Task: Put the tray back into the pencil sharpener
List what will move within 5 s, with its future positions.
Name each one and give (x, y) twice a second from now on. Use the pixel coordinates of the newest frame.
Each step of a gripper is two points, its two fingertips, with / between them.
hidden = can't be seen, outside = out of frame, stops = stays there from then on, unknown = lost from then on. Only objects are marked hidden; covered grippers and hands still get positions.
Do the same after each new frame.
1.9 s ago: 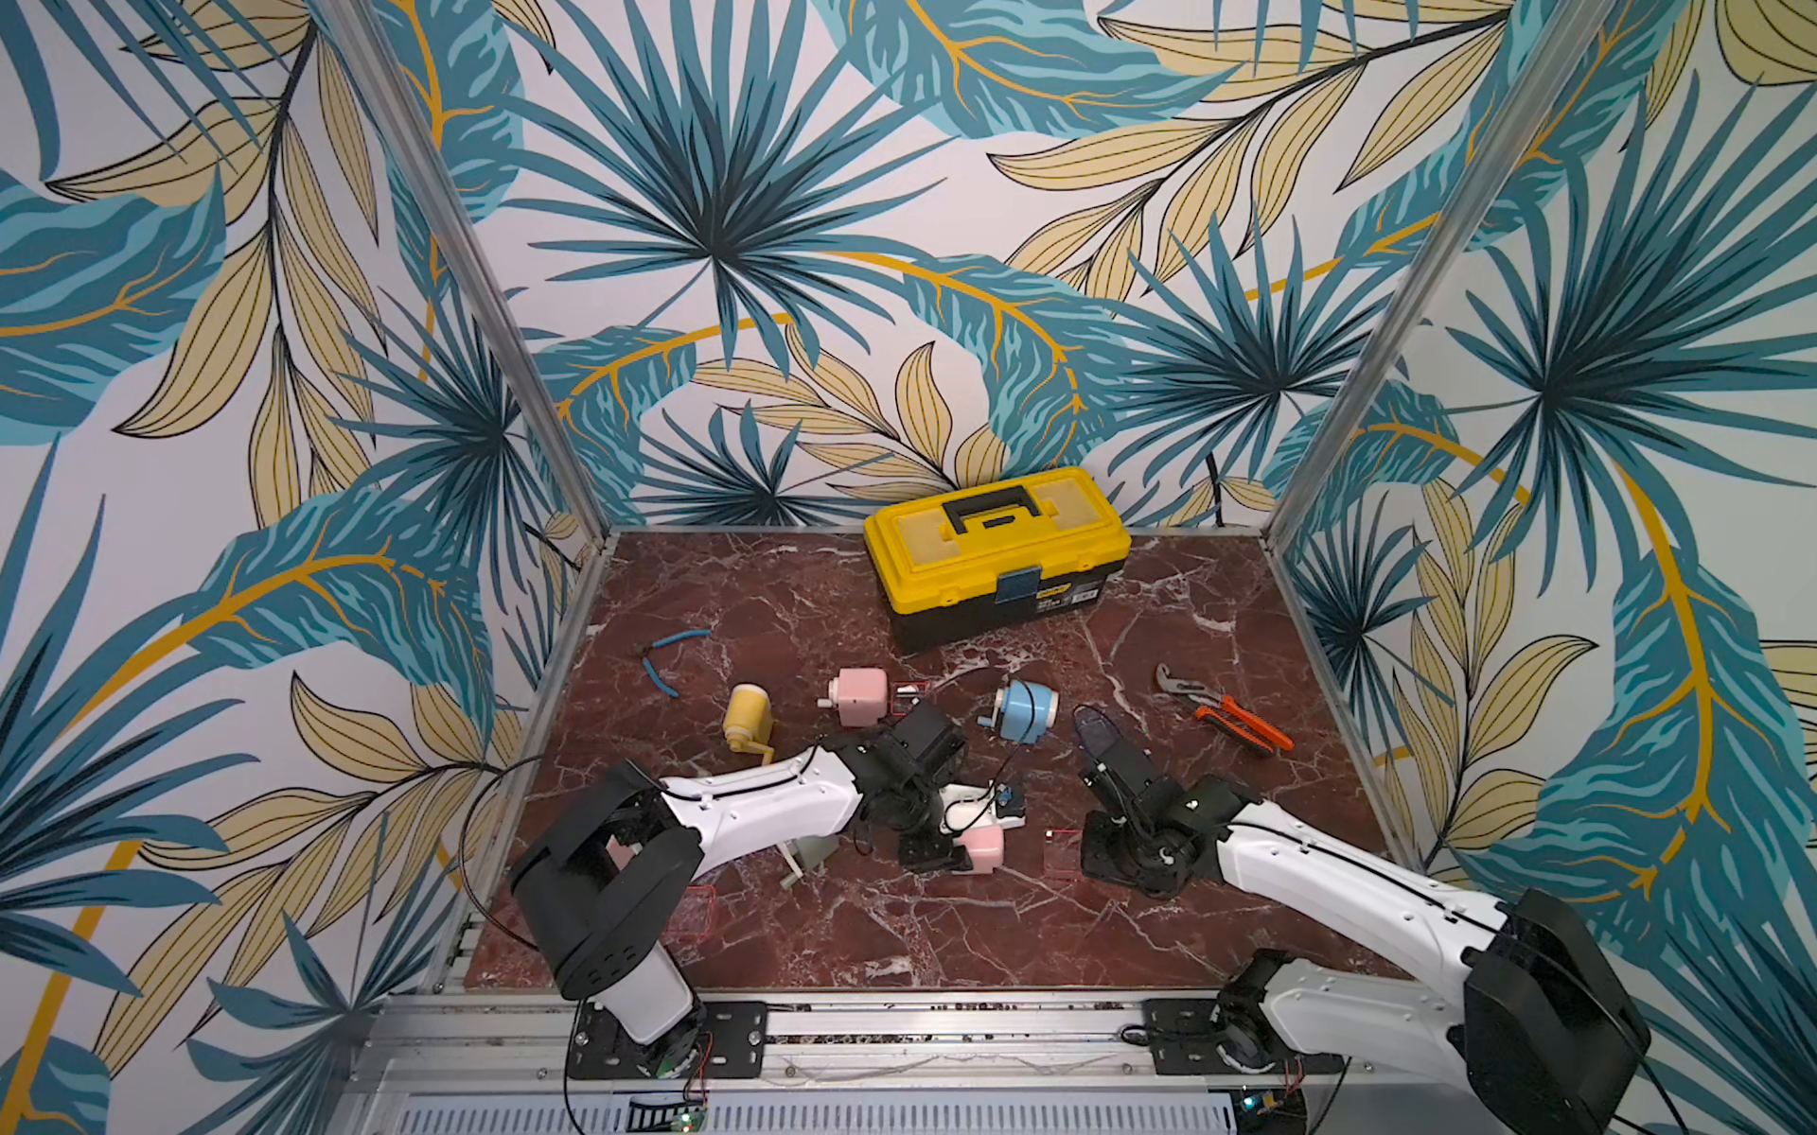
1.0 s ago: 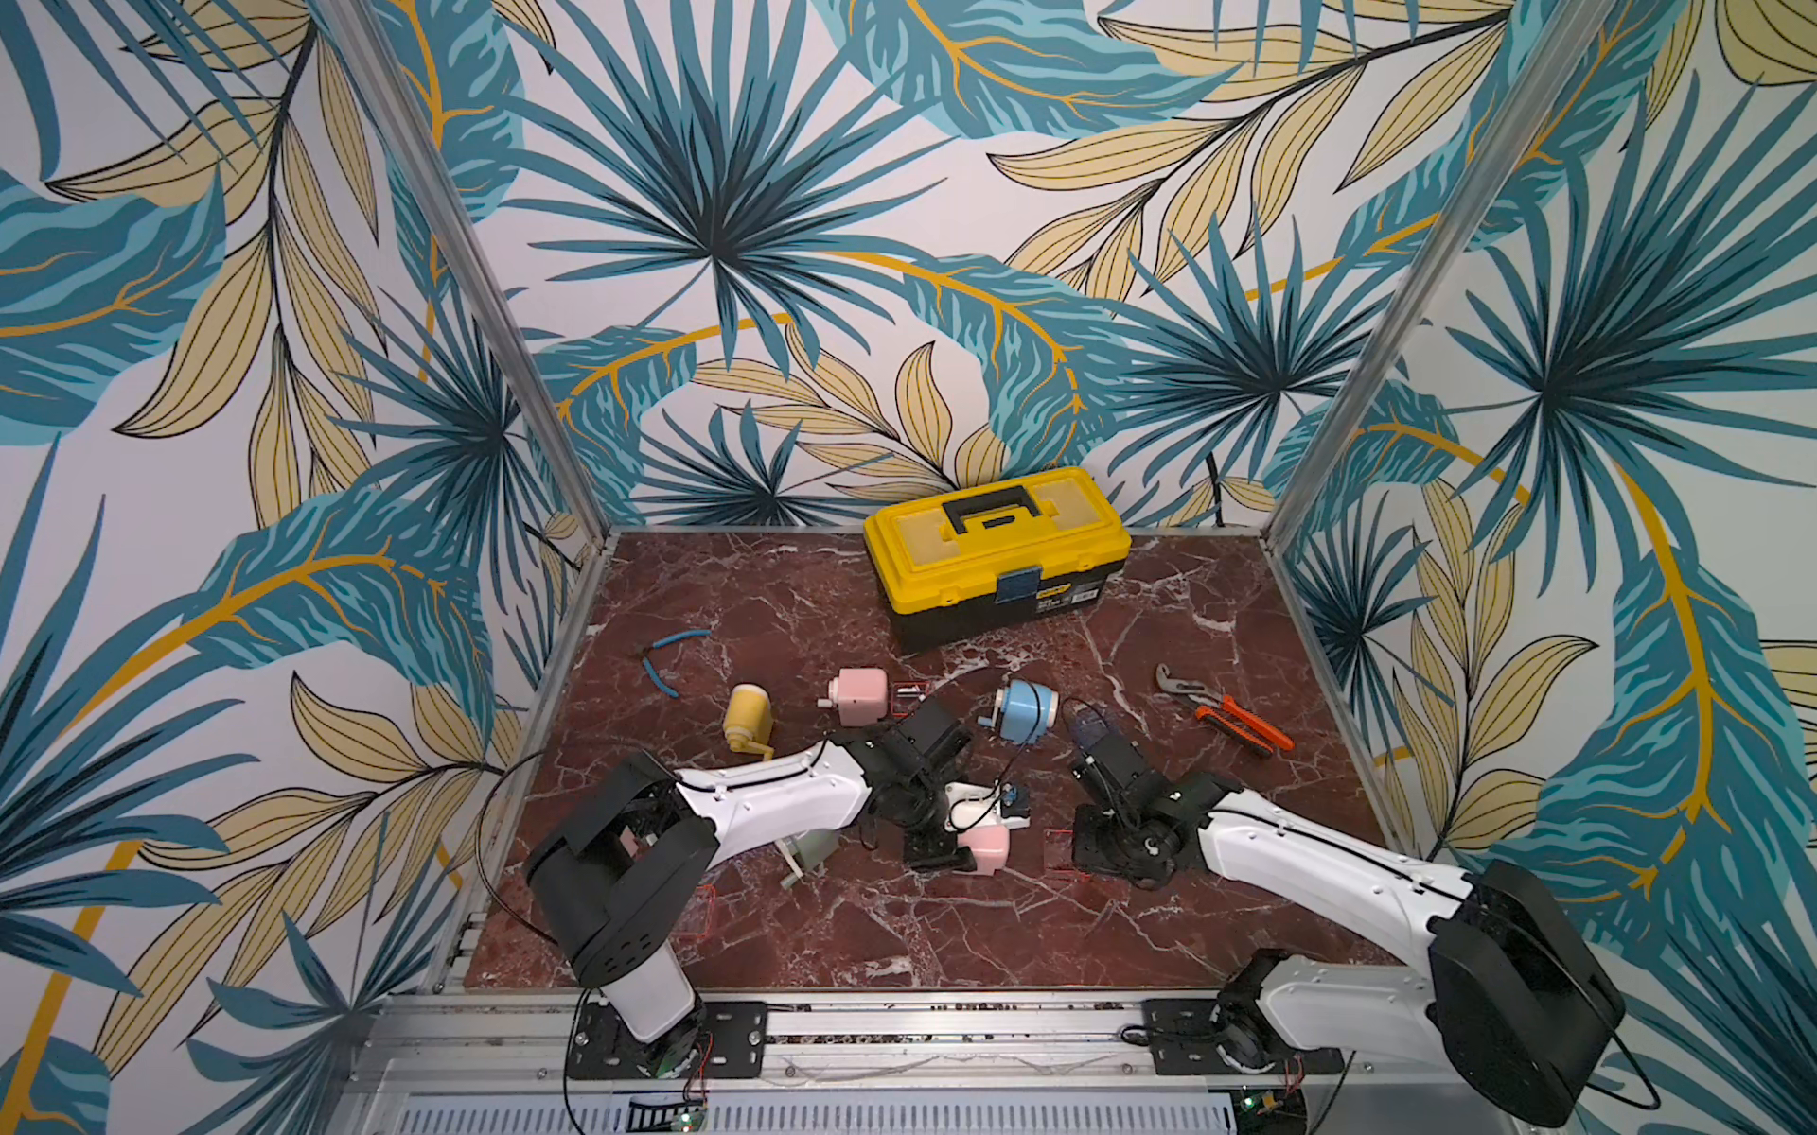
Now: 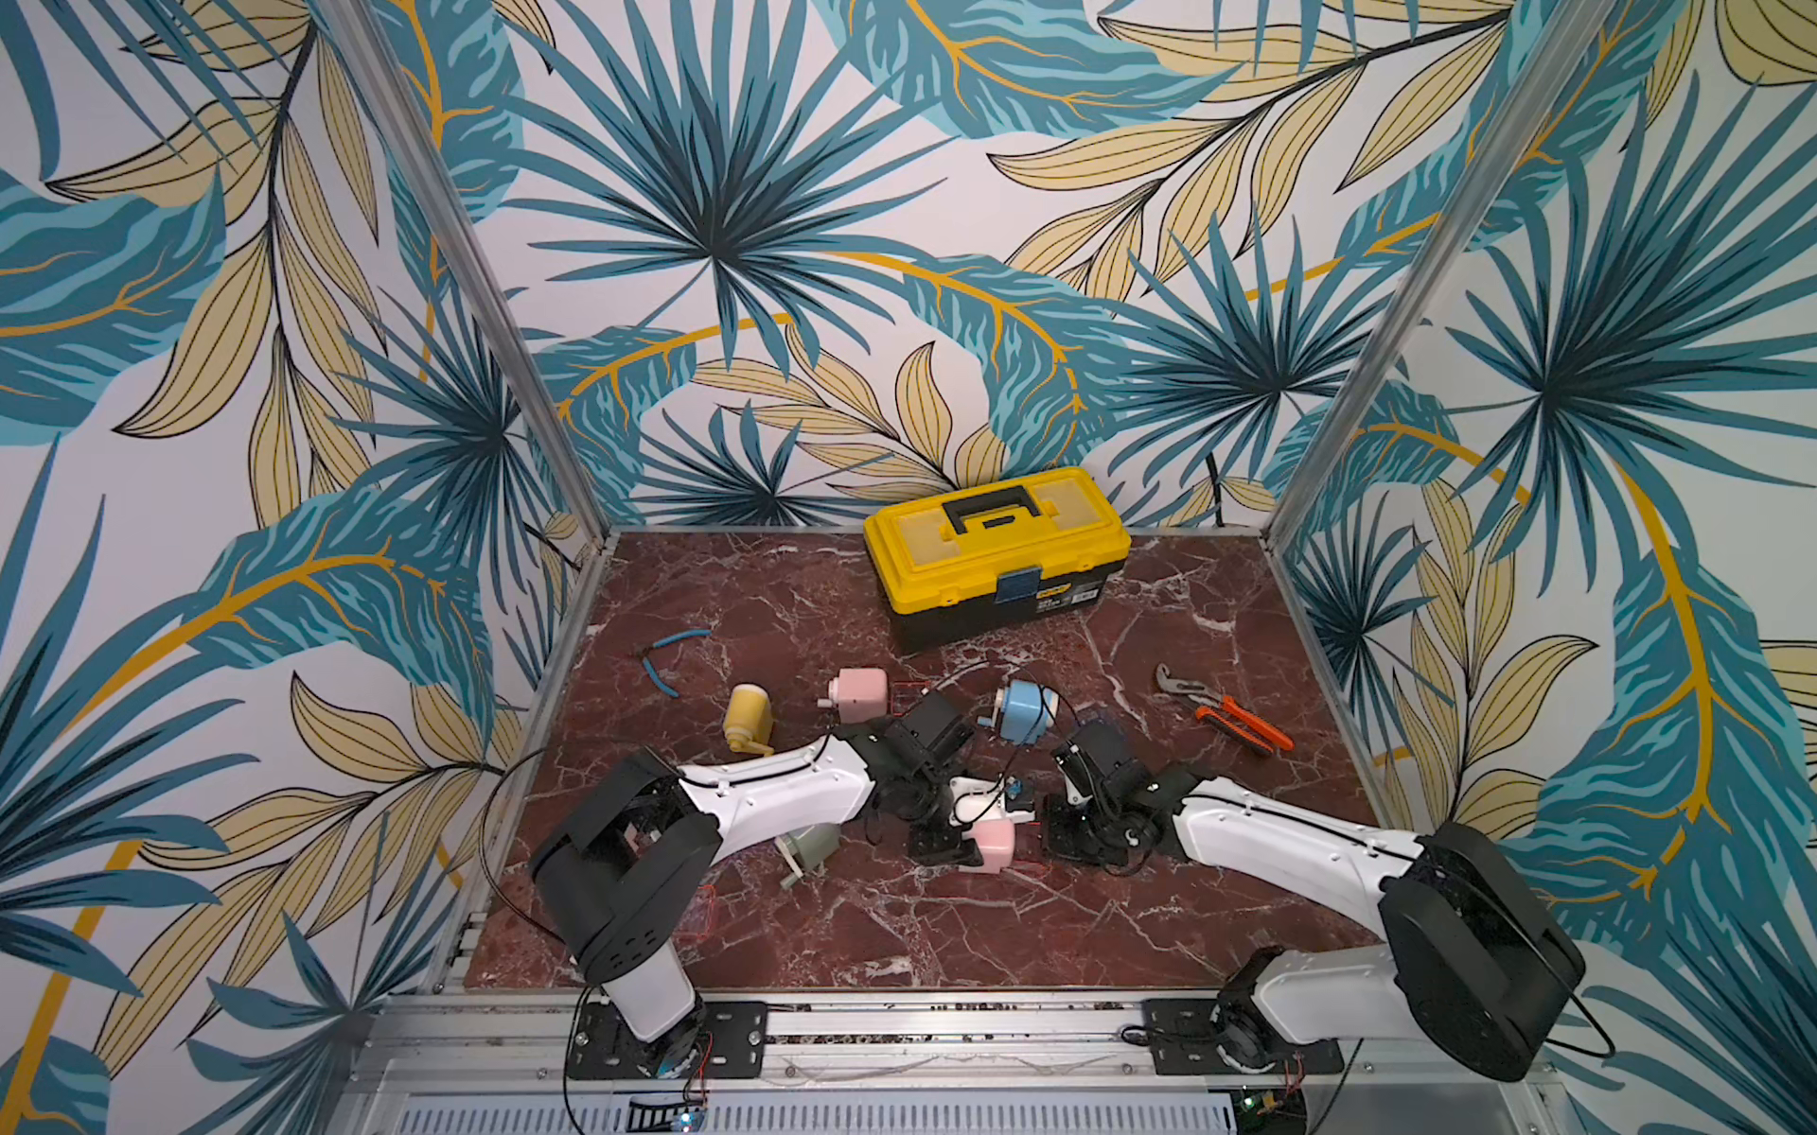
pink rounded pencil sharpener: (985, 837) (985, 834) (985, 832) (985, 831) (985, 831) (986, 831) (987, 830) (986, 825) (985, 813) (974, 772) hidden
clear pink tray: (1028, 840) (1023, 837) (1017, 835) (1013, 834) (1007, 832) (1002, 831) (1002, 830) (1000, 825) (999, 812) (988, 769) hidden
robot's left gripper: (977, 820)/(978, 860) (976, 814)/(978, 855) (975, 812)/(977, 852) (975, 810)/(977, 851) (975, 810)/(977, 851) (975, 810)/(977, 851) (977, 809)/(978, 849) (976, 807)/(978, 847) (972, 804)/(977, 844) (938, 742)/(966, 775) (793, 698)/(836, 705)
robot's right gripper: (1042, 843)/(1048, 844) (1034, 838)/(1042, 840) (1034, 837)/(1043, 838) (1036, 837)/(1045, 838) (1032, 836)/(1039, 836) (1023, 821)/(1042, 825) (1044, 846)/(1056, 850) (1010, 833)/(1021, 837) (1075, 822)/(1092, 828) (1096, 799)/(1114, 806) (1090, 791)/(1109, 796)

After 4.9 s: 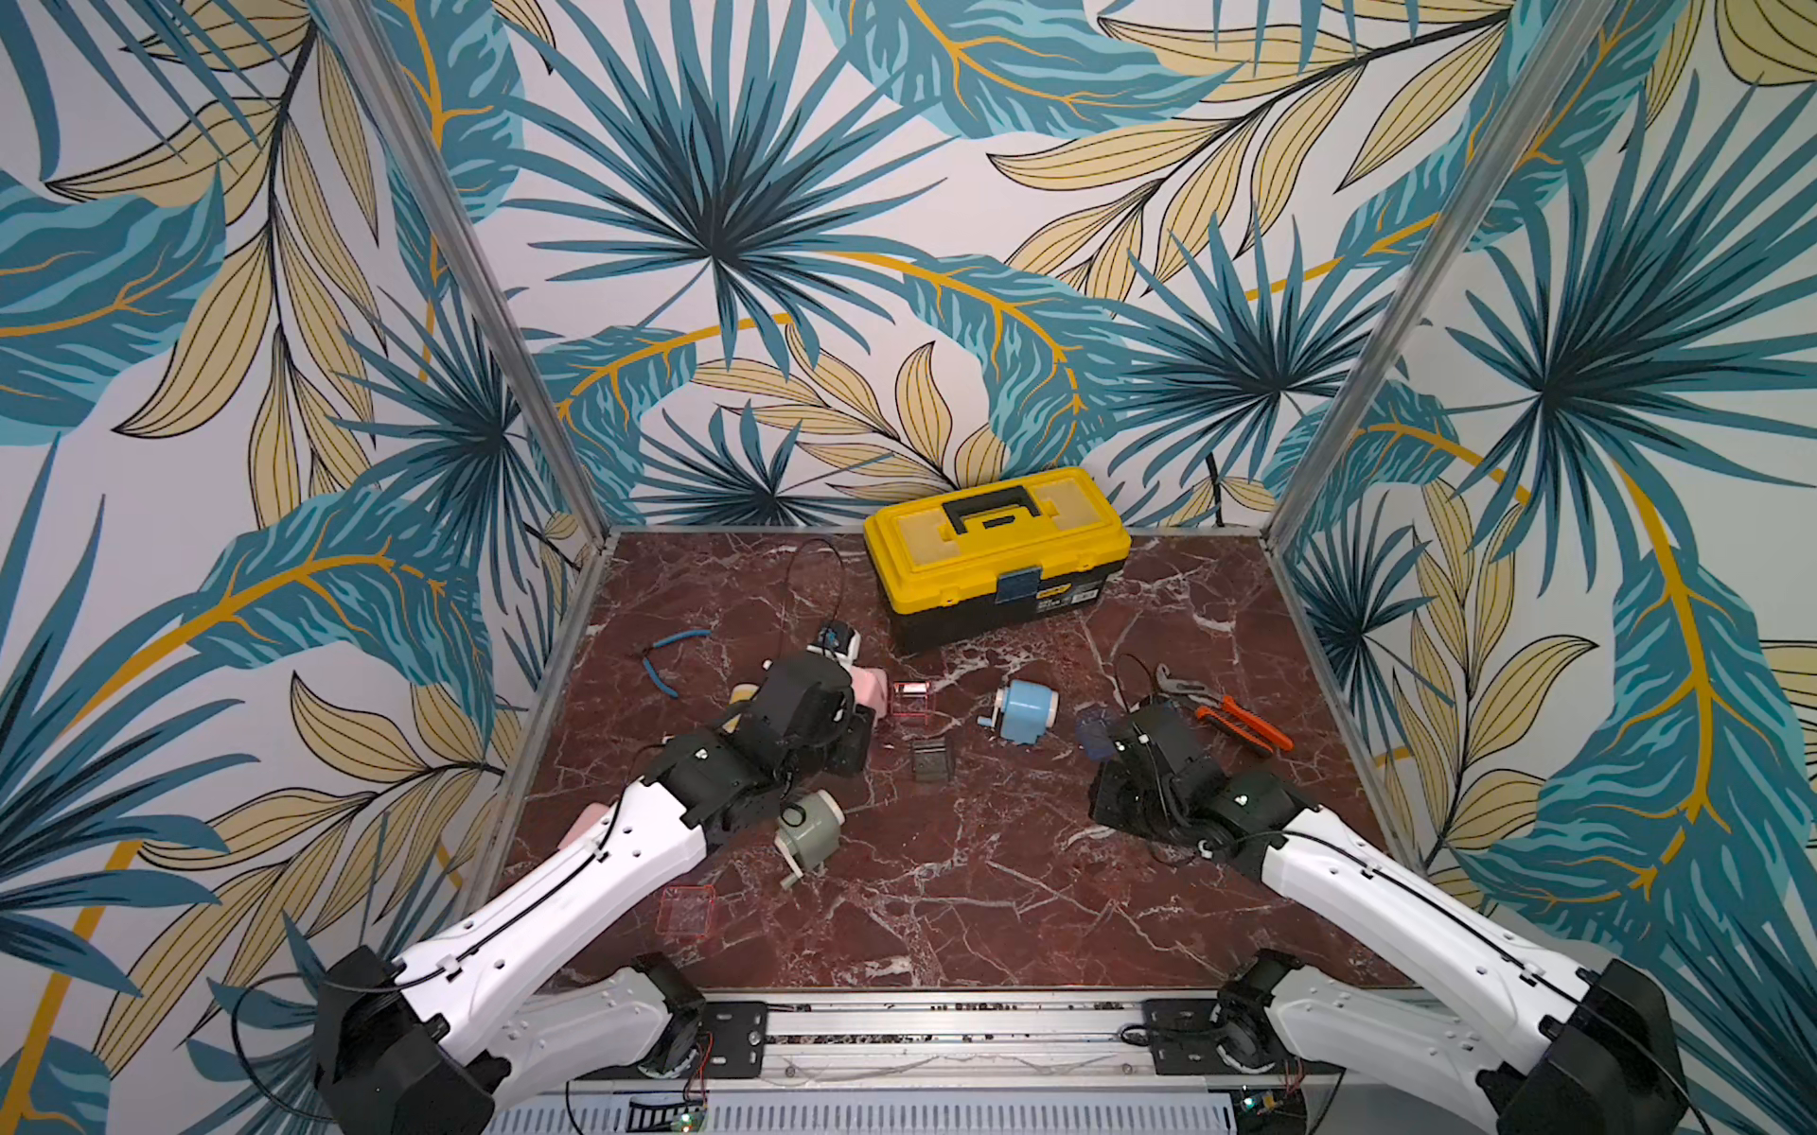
robot's left gripper: (827, 705)/(868, 716) (677, 701)/(723, 700) (649, 716)/(691, 717) (659, 712)/(697, 713) (675, 710)/(713, 714) (670, 711)/(708, 716) (672, 713)/(709, 718) (666, 715)/(711, 720) (628, 679)/(680, 683) (614, 616)/(672, 623) (641, 612)/(699, 621)
robot's right gripper: (1091, 791)/(1109, 796) (1087, 789)/(1106, 793) (1078, 782)/(1097, 786) (1082, 778)/(1101, 782) (1082, 779)/(1101, 784) (1083, 780)/(1101, 784) (1083, 779)/(1102, 784) (1083, 779)/(1102, 784) (1080, 779)/(1100, 783) (1062, 770)/(1084, 774) (1002, 751)/(1024, 753)

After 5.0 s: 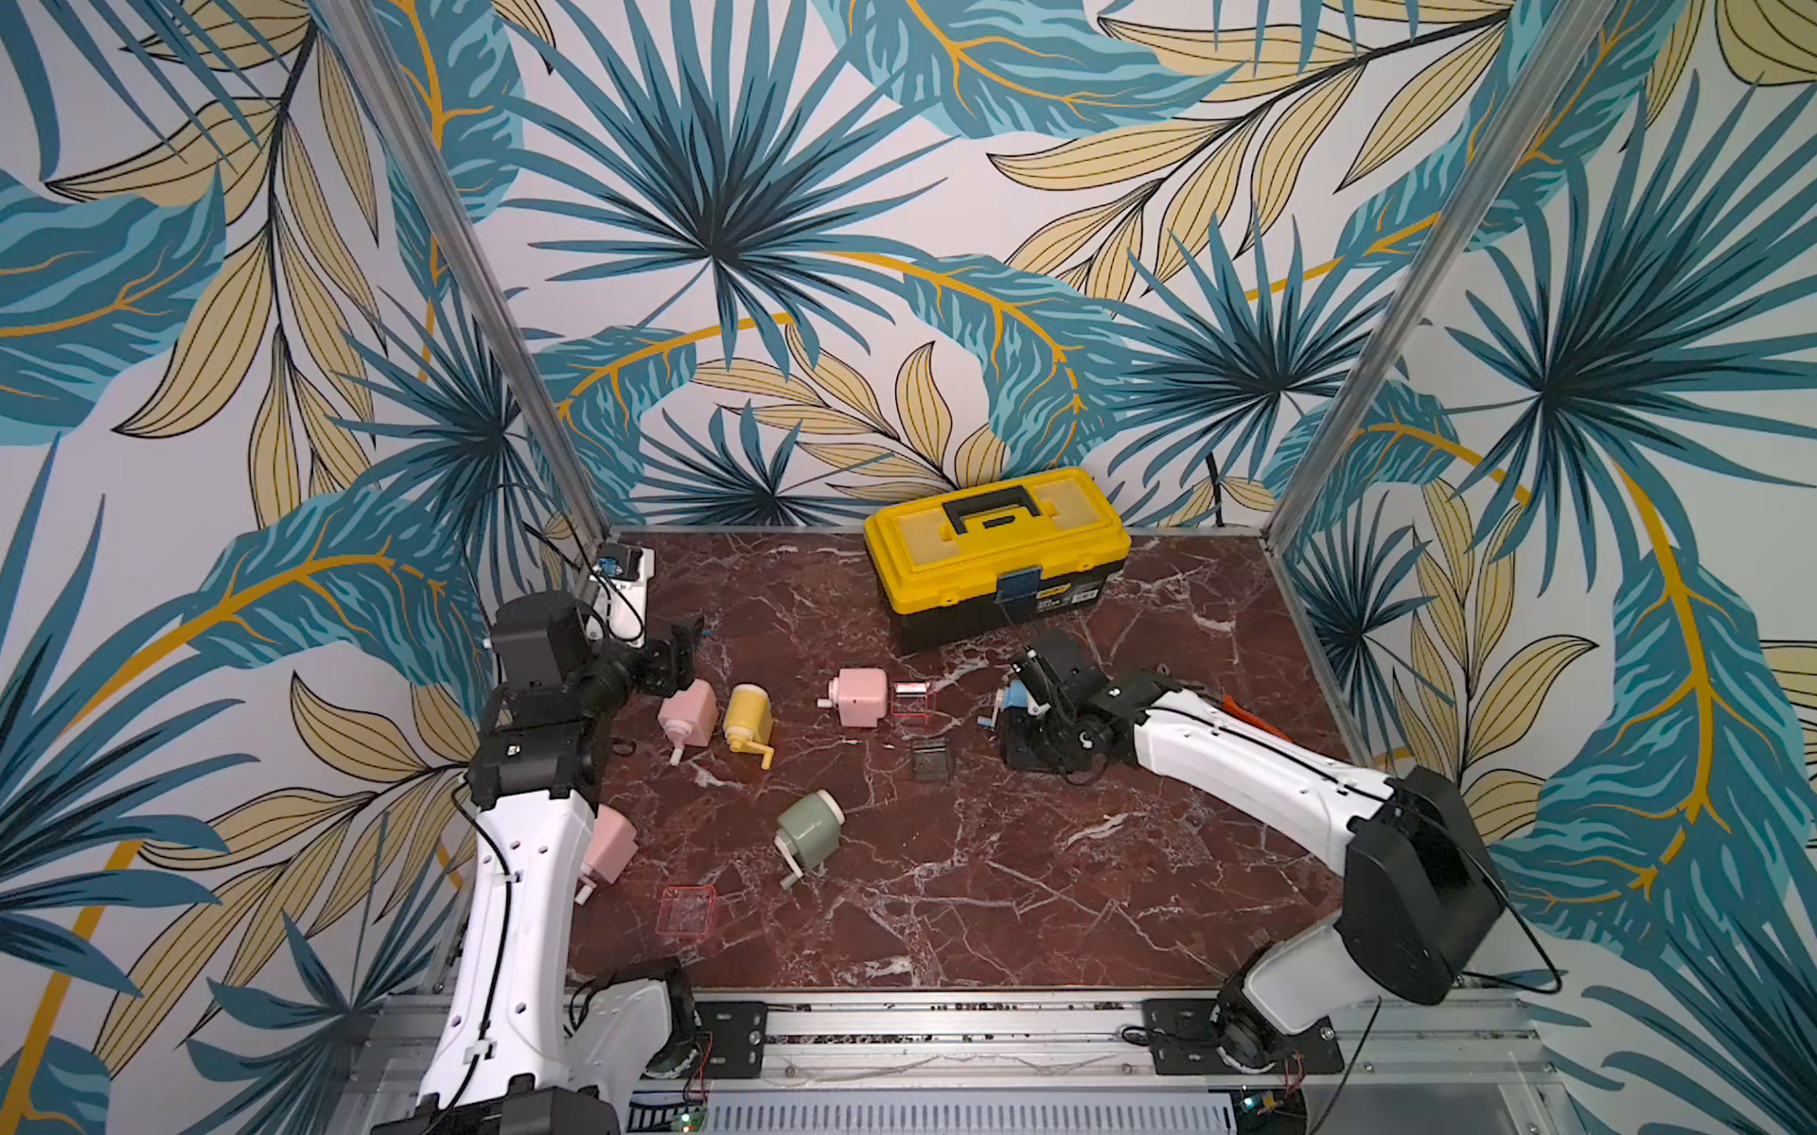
clear grey tray: (931, 760) (931, 760) (931, 760) (931, 760) (933, 759) (952, 769) (1005, 804) (1006, 809) stops
robot's left gripper: (641, 612)/(699, 621) (664, 643)/(717, 651) (682, 647)/(734, 658) (705, 648)/(754, 666) (726, 650)/(772, 673) (757, 666)/(799, 694) (793, 702)/(828, 741) (787, 746)/(818, 793) (795, 788)/(825, 837) (789, 810)/(821, 857) (796, 812)/(822, 849)
robot's right gripper: (1002, 751)/(1024, 753) (947, 737)/(968, 737) (946, 753)/(960, 752) (947, 754)/(954, 754) (951, 757)/(953, 757) (965, 768)/(966, 768) (1027, 818)/(1028, 818) (1014, 816)/(1035, 814) (1015, 794)/(1043, 793) (1021, 798)/(1049, 798) (1032, 805)/(1060, 805)

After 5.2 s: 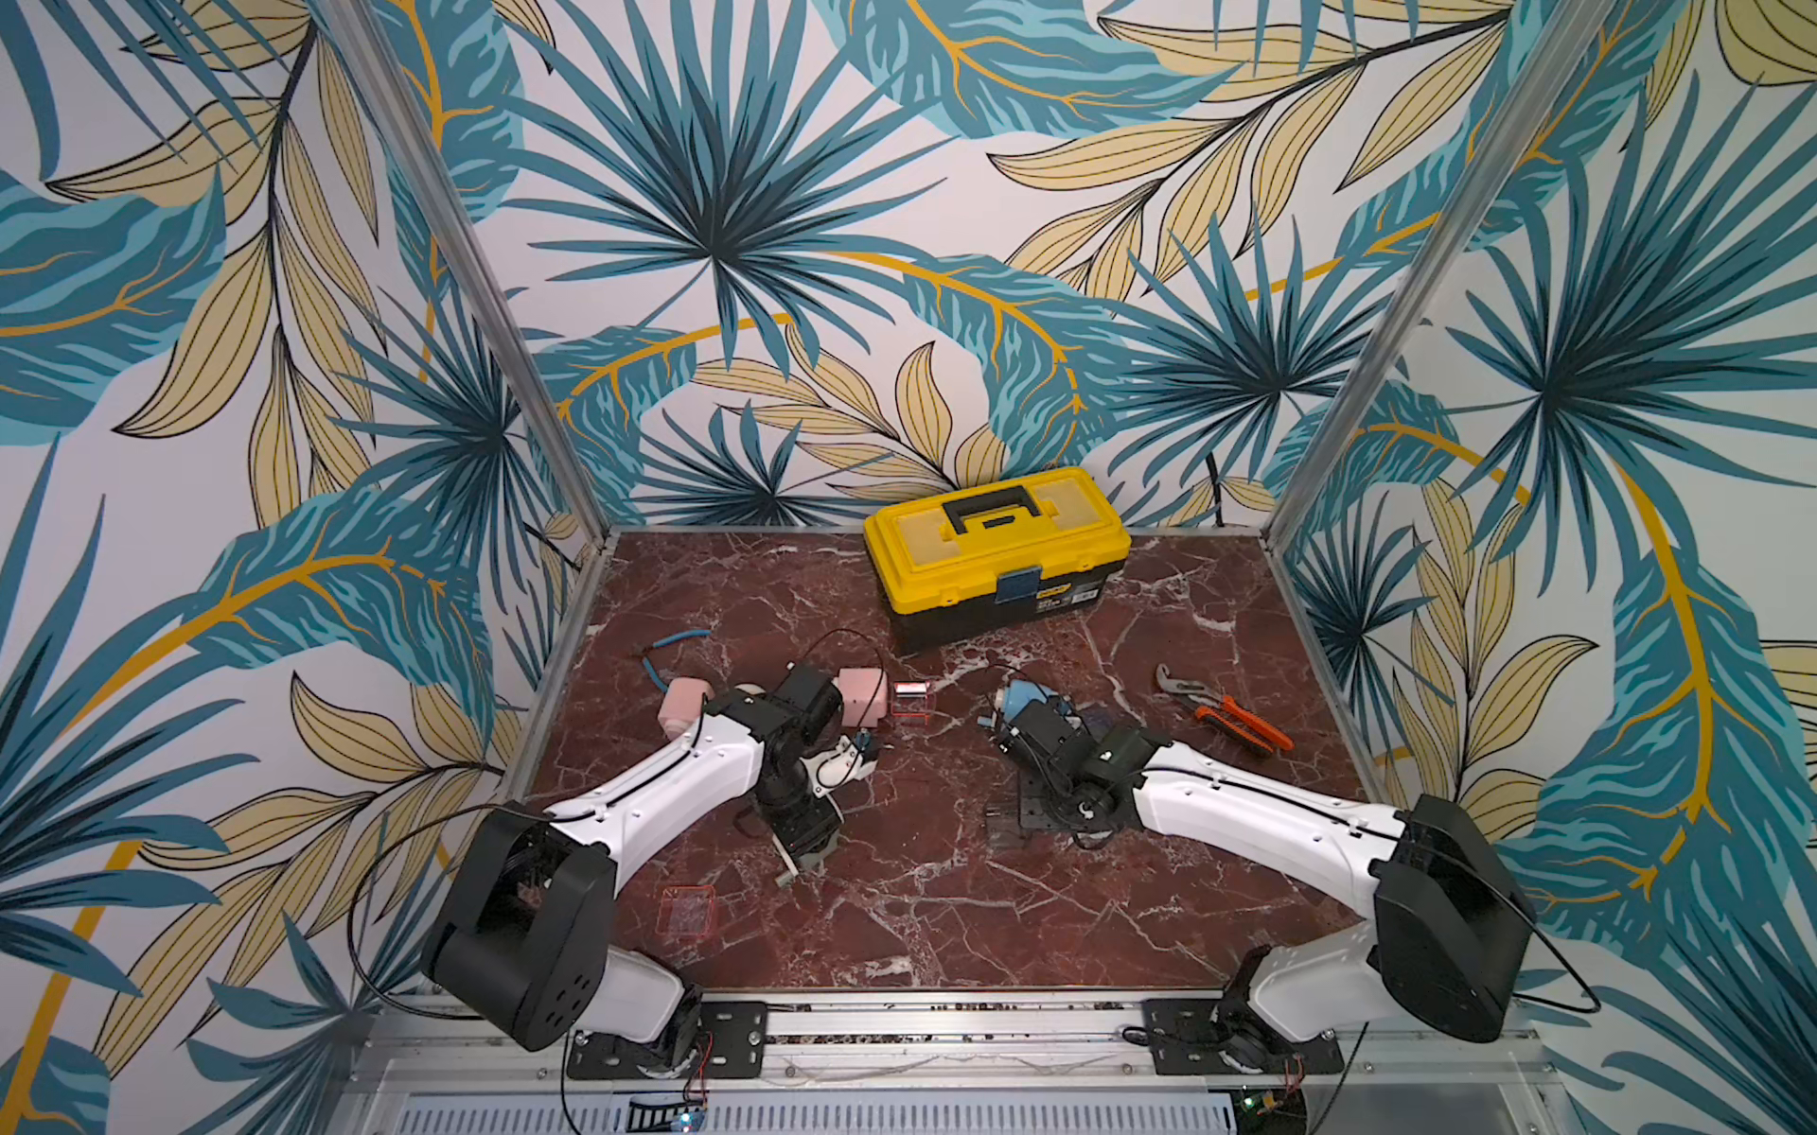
clear grey tray: (1005, 823) (1005, 823) (1005, 823) (1005, 823) (1005, 823) (1005, 823) (1005, 823) (994, 814) (981, 809) stops
green pencil sharpener: (809, 831) (837, 837) (906, 823) (934, 814) (939, 810) stops
robot's left gripper: (798, 814)/(821, 847) (830, 820)/(844, 860) (907, 795)/(911, 838) (936, 787)/(940, 834) (922, 772)/(933, 827) (919, 784)/(933, 837) stops
robot's right gripper: (1033, 804)/(1060, 805) (1038, 807)/(1066, 808) (1055, 817)/(1082, 820) (1061, 816)/(1088, 821) (1056, 815)/(1084, 820) (1032, 814)/(1058, 818) (1017, 813)/(1033, 815) (1010, 814)/(1017, 814) (992, 807)/(998, 808) (979, 798)/(993, 800) (1000, 799)/(1008, 801)

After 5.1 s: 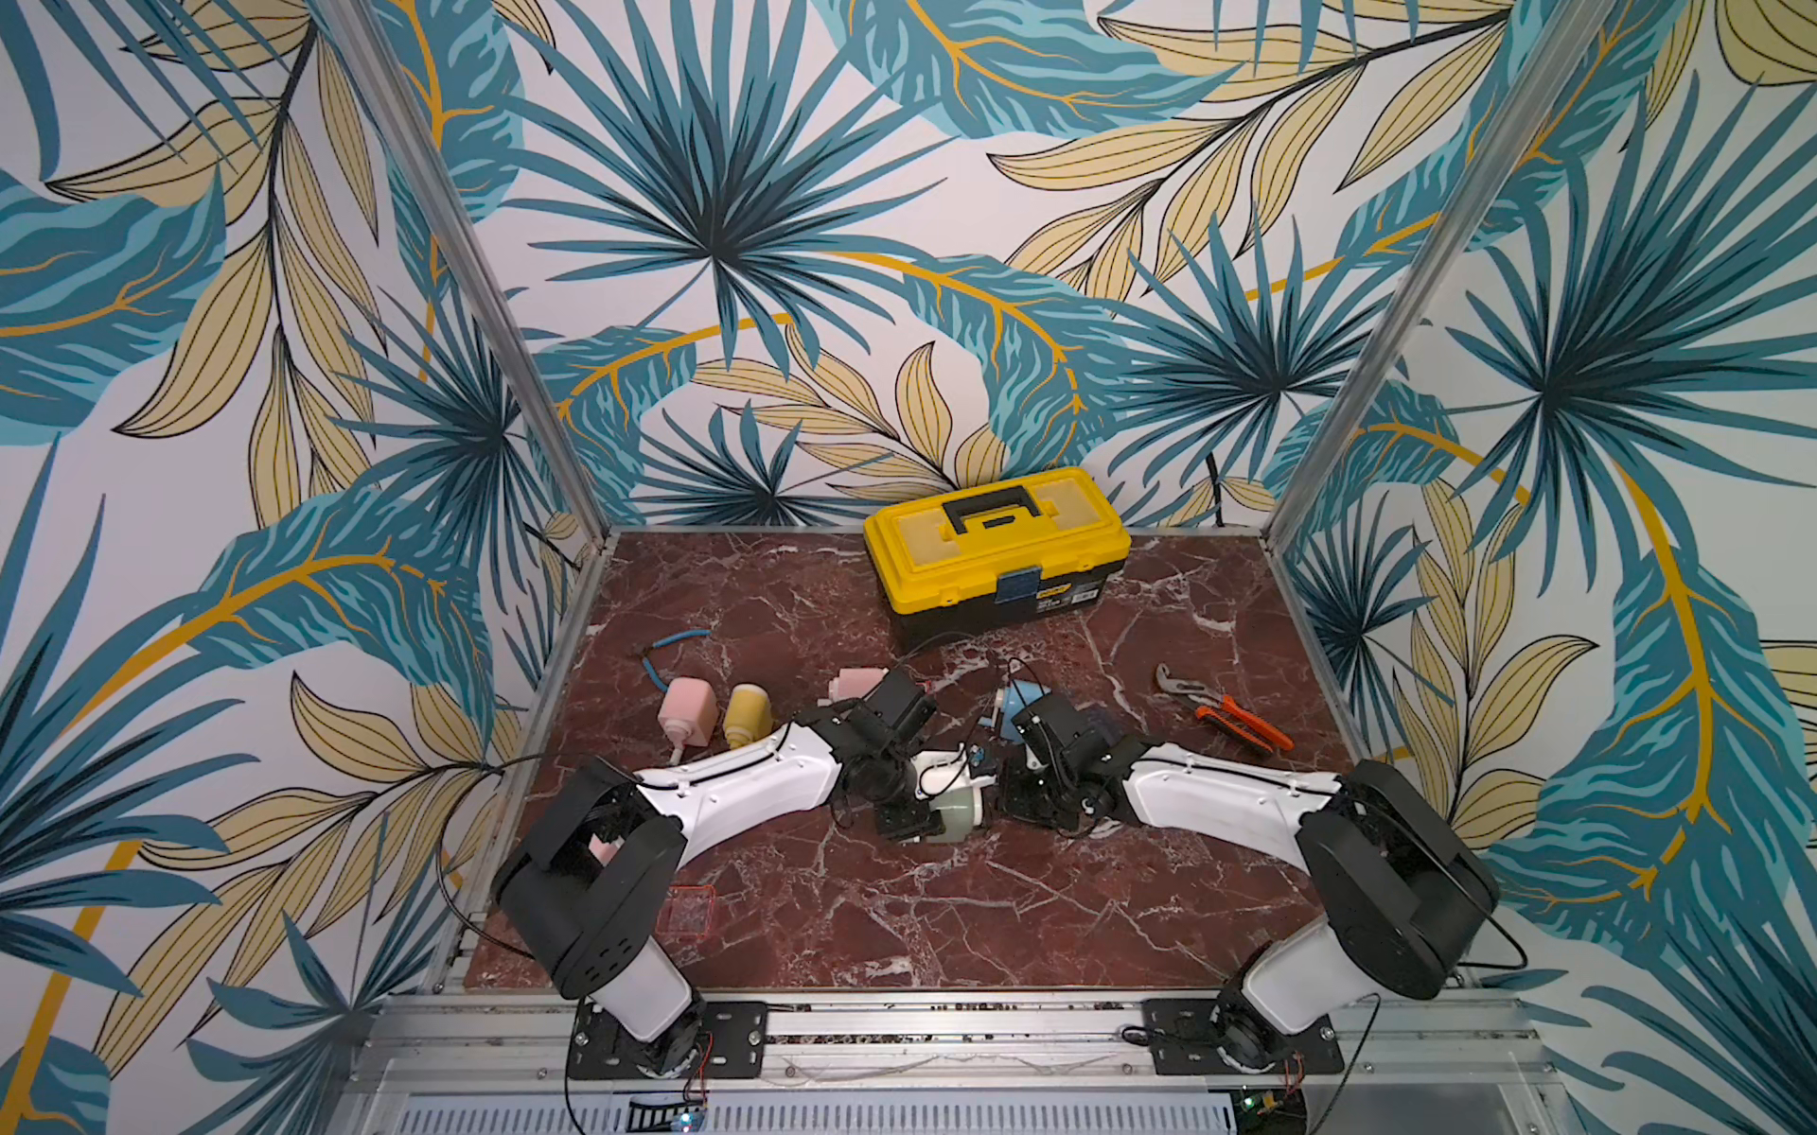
green pencil sharpener: (948, 809) (948, 809) (945, 811) (945, 807) (939, 796) (933, 785) (907, 773) (866, 761) (826, 749) (816, 744) (814, 740)
robot's left gripper: (932, 789)/(939, 831) (931, 789)/(939, 831) (928, 784)/(937, 841) (940, 773)/(950, 834) (940, 790)/(947, 835) (930, 785)/(941, 826) (853, 768)/(889, 792) (792, 758)/(834, 766) (790, 746)/(831, 753) stops
robot's right gripper: (997, 804)/(1004, 806) (970, 808)/(977, 810) (1001, 800)/(1015, 804) (1030, 808)/(1047, 812) (1032, 808)/(1048, 812) (1033, 807)/(1049, 810) stops

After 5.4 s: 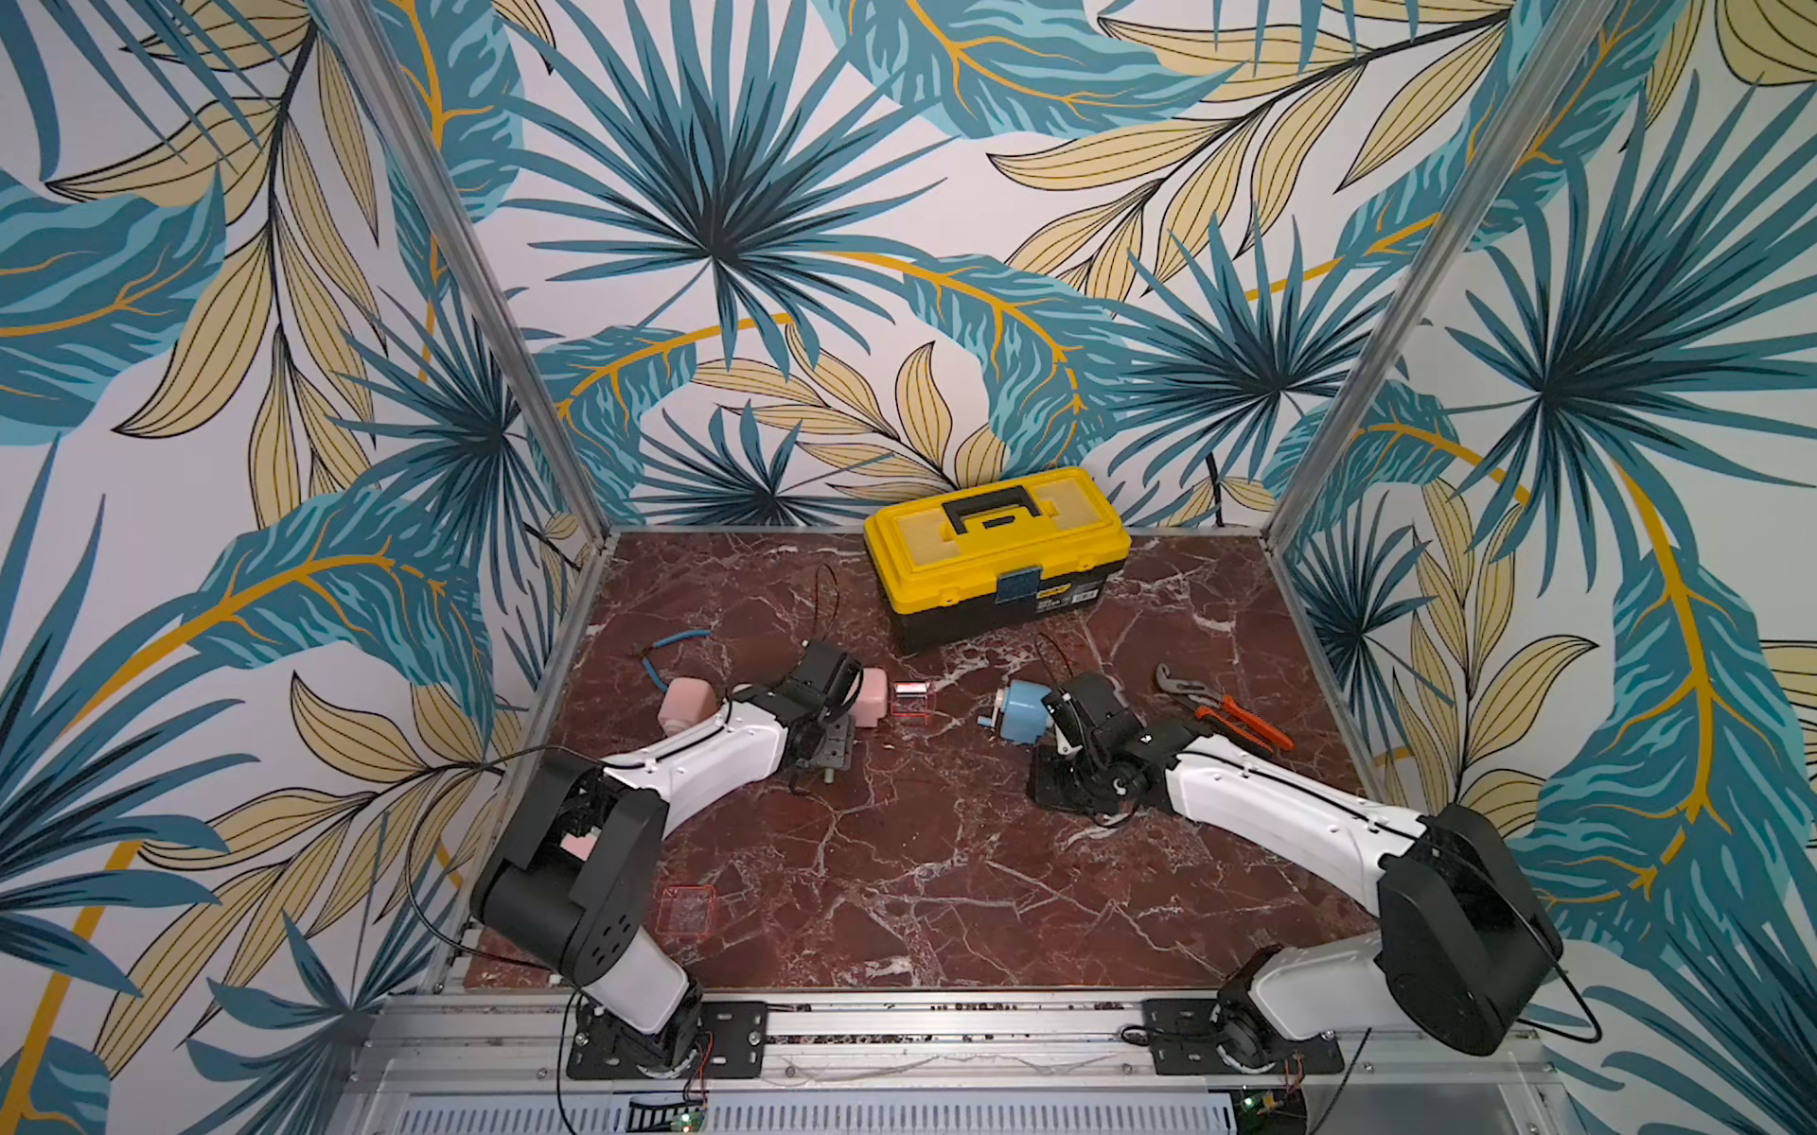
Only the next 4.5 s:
robot's left gripper: (784, 736)/(834, 742) (763, 686)/(823, 689) (703, 672)/(781, 665) (673, 708)/(750, 684) (669, 708)/(745, 682) stops
robot's right gripper: (1028, 789)/(1045, 791) (1022, 773)/(1044, 775) (967, 688)/(993, 674) (880, 678)/(899, 638) (860, 698)/(871, 653) (851, 704)/(860, 662) (850, 706)/(856, 672) (852, 713)/(858, 681) (855, 712)/(862, 680) (876, 711)/(882, 675)

